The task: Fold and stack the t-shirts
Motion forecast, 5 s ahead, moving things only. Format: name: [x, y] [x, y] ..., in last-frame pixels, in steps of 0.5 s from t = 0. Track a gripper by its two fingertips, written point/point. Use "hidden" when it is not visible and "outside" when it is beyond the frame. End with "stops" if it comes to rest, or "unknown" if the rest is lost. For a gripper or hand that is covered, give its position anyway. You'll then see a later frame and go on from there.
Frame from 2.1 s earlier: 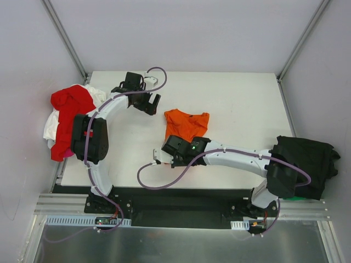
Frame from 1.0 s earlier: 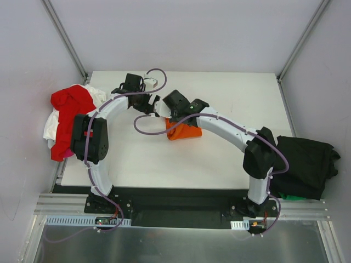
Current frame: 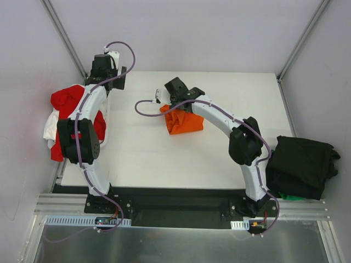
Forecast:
orange t-shirt: [183, 119] [183, 117] [183, 112] [183, 112] [183, 112] [183, 112] [183, 112] [183, 111] [182, 112] [183, 114] [186, 116]
robot's left gripper: [101, 79]/[120, 83] [99, 78]/[119, 82] [100, 80]/[119, 84] [101, 82]/[120, 85] [102, 82]/[121, 86] [102, 82]/[121, 86] [103, 85]/[122, 89] [103, 86]/[122, 90] [104, 86]/[123, 90] [104, 89]/[123, 93] [104, 89]/[123, 93]
robot's right gripper: [187, 103]/[187, 103] [183, 102]/[183, 102] [186, 100]/[187, 90] [187, 104]/[189, 93] [188, 93]/[190, 82] [189, 97]/[191, 86] [183, 106]/[187, 94] [178, 116]/[181, 105] [173, 119]/[176, 108] [180, 120]/[183, 110] [183, 122]/[187, 112]

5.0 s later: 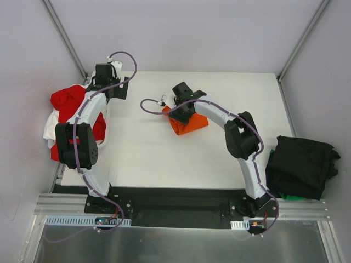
robot's left gripper: [104, 89]/[123, 93] [106, 90]/[125, 94] [106, 91]/[125, 94] [107, 91]/[125, 95] [113, 91]/[131, 96] [125, 93]/[142, 99] [152, 99]/[167, 108] [163, 104]/[176, 114] [165, 101]/[178, 112] [166, 103]/[179, 114] [169, 106]/[181, 118]
robot's right gripper: [183, 122]/[187, 112] [184, 111]/[189, 100] [189, 110]/[195, 100] [191, 110]/[196, 100] [193, 115]/[198, 105] [194, 109]/[200, 98] [206, 109]/[219, 99] [201, 114]/[212, 114] [204, 107]/[214, 109] [204, 109]/[214, 111] [202, 108]/[211, 112]

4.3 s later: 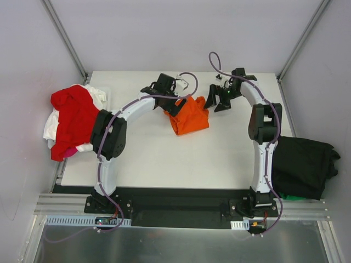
orange t-shirt: [188, 116] [188, 116] [189, 116] [186, 118] [182, 120] [184, 124] [200, 129] [223, 132] [247, 138] [270, 146] [290, 154]
robot's left gripper: [165, 102]/[178, 113] [168, 104]/[180, 116] [169, 109]/[181, 121] [170, 110]/[182, 122] [169, 109]/[180, 122] [167, 108]/[179, 121] [156, 101]/[169, 113] [150, 103]/[163, 115] [149, 105]/[163, 117] stops
robot's right gripper: [204, 109]/[215, 111] [203, 109]/[212, 113] [198, 110]/[206, 114] [191, 113]/[199, 118] [191, 121]/[193, 122] [195, 125]/[195, 125] [209, 127]/[209, 127] [231, 129]/[231, 129] [256, 138]/[256, 138] [281, 149]/[281, 149] [307, 160]/[307, 160]

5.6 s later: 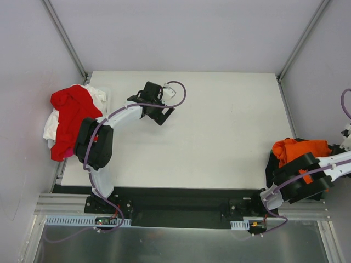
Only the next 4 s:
robot's left gripper: [151, 109]/[164, 121] [151, 110]/[164, 122] [151, 110]/[164, 122] [148, 104]/[163, 115] [131, 102]/[148, 107] [105, 95]/[125, 104] [83, 98]/[106, 105] [91, 104]/[113, 110] [103, 108]/[124, 115]
robot's right gripper: [321, 171]/[322, 171] [318, 170]/[331, 174] [315, 154]/[339, 157] [291, 143]/[316, 141] [250, 129]/[269, 119] [229, 124]/[244, 111] [230, 126]/[244, 112] [229, 123]/[245, 111] [228, 122]/[244, 110]

